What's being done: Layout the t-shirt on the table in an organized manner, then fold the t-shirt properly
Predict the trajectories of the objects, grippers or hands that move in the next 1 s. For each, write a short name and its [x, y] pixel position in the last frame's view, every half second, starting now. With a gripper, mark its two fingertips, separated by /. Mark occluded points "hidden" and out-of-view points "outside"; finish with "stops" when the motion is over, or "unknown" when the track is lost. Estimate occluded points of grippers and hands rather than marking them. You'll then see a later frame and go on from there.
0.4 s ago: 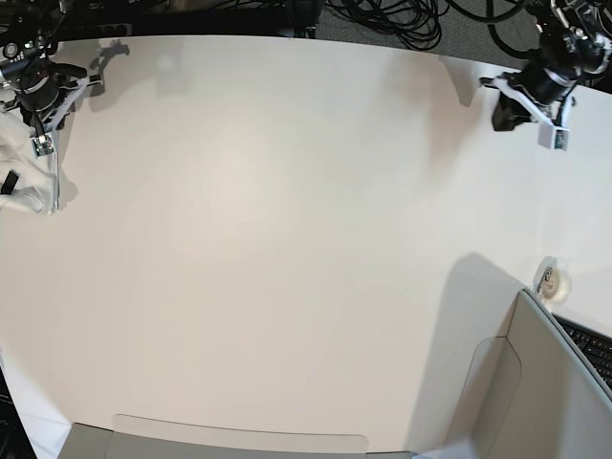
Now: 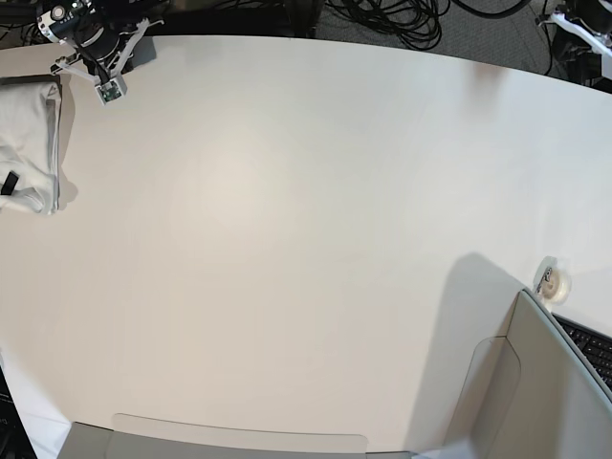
robot's left gripper: [556, 57]/[556, 57] outside outside
robot's right gripper: [129, 60]/[129, 60] outside outside

